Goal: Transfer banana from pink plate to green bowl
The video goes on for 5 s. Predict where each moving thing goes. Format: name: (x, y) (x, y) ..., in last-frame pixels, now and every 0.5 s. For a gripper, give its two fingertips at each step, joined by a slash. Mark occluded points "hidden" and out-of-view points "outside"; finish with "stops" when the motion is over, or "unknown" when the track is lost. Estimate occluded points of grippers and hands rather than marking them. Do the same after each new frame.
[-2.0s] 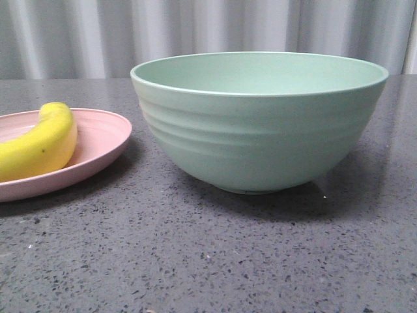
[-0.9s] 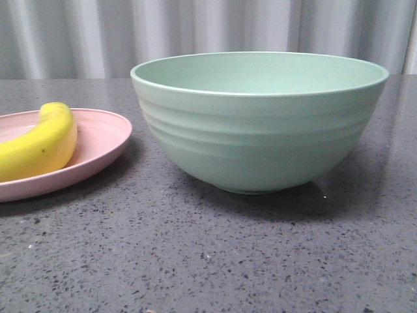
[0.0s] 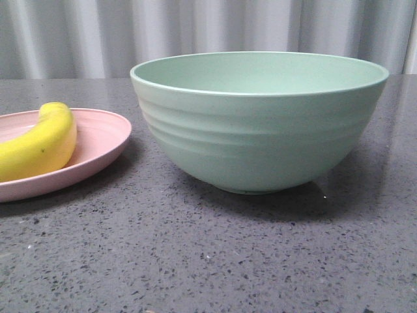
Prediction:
left black gripper: outside outside outside outside outside outside outside outside (35, 106)/(4, 97) (52, 155)/(14, 137) (47, 160)/(16, 140)

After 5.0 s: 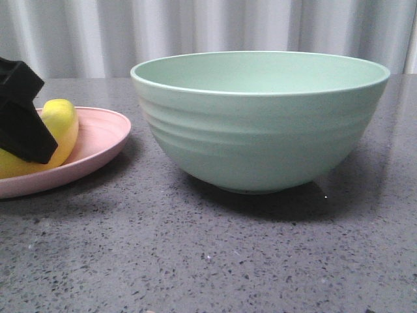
yellow banana: (36, 145) (40, 116) (77, 29) (112, 43) (134, 52) (135, 53) (136, 46) (243, 39) (285, 73) (274, 90) (250, 98)
left black gripper: (47, 160)/(16, 140) (64, 123)/(29, 104) (114, 28)/(78, 13) (165, 42)/(123, 24) (196, 51)/(151, 32) (198, 53)/(152, 33) (201, 46)/(155, 27) outside outside outside outside
right black gripper: outside outside outside outside (257, 21)/(347, 6) (249, 32)/(351, 21) (244, 34)/(353, 25) outside (268, 13)/(319, 13) (252, 31)/(300, 34) (247, 14)/(294, 27)

